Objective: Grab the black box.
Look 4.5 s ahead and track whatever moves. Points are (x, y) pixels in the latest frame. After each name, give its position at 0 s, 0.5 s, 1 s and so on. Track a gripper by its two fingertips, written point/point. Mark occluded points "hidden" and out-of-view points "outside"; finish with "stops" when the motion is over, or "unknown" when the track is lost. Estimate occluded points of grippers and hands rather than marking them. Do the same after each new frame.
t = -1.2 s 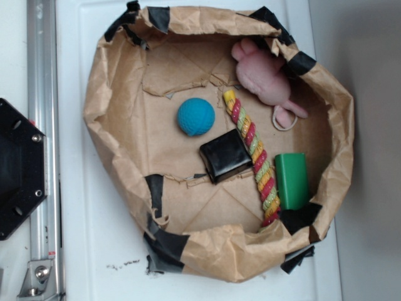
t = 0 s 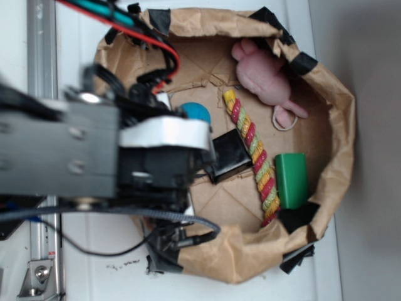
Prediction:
black box: (226, 156) (226, 156) (231, 156) (214, 158) (177, 159) (177, 159) (179, 159) (180, 159) (187, 159) (202, 158)
blue ball: (193, 120) hidden (220, 117) hidden hidden hidden hidden hidden hidden hidden
multicolored twisted rope: (257, 161) (258, 161) (260, 170) (261, 176) stops
robot's right gripper: (170, 103)/(186, 165) (203, 95)/(219, 146) (253, 114)/(264, 162) (244, 129)/(252, 173) (216, 116)/(226, 169) (203, 119)/(214, 171) (193, 118)/(199, 168) (190, 133)/(194, 176) (195, 126)/(199, 172) (226, 106)/(231, 161)

